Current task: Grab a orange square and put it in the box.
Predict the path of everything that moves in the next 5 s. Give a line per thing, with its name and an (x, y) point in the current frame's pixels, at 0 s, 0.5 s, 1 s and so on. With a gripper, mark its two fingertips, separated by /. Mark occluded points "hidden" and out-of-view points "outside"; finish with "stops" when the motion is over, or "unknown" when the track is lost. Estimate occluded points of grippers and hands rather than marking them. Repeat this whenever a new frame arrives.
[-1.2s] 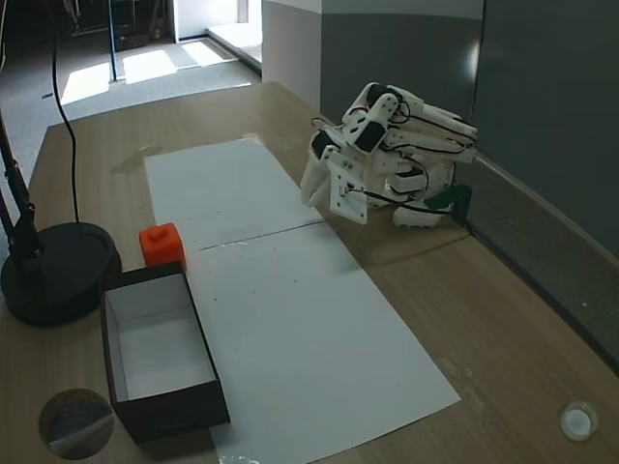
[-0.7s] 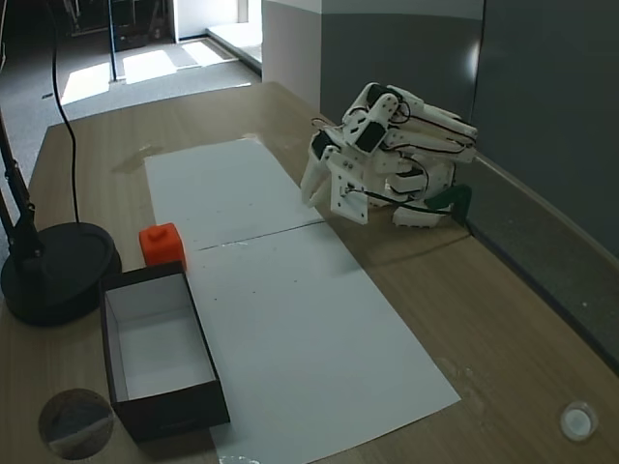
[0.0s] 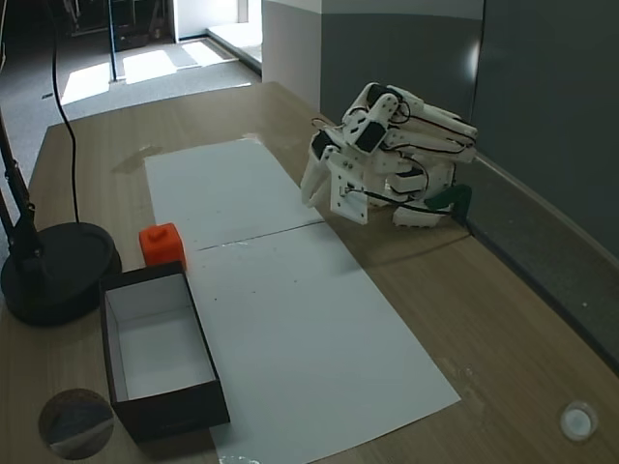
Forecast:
orange cube: (162, 248) (162, 248) (162, 248) (163, 248) (164, 248) (165, 251) (169, 267) (172, 283) (174, 301) (167, 329) (161, 354)
white robot gripper: (304, 202)/(310, 206) (255, 198)/(281, 203) (206, 193)/(251, 200) (164, 196)/(223, 204) (155, 228)/(199, 235) (149, 256)/(182, 261) (155, 270)/(188, 273) (160, 284)/(194, 284) (164, 271)/(195, 269) (165, 148)/(181, 150) (165, 41)/(169, 46)

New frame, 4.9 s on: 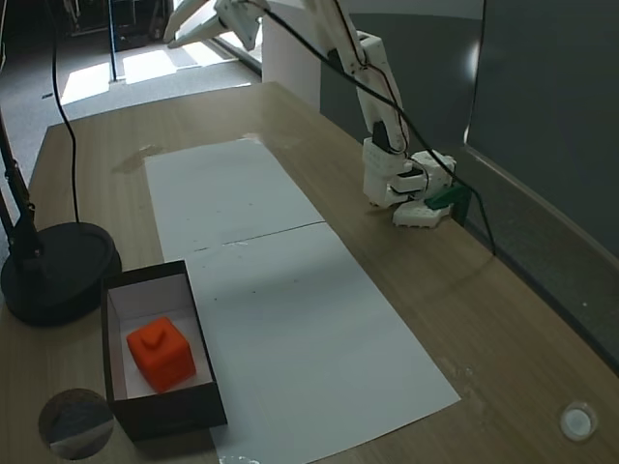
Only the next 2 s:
white robot gripper: (165, 41)/(169, 46) outside (335, 30)/(334, 37) (296, 89)/(296, 96) (273, 125)/(273, 132)

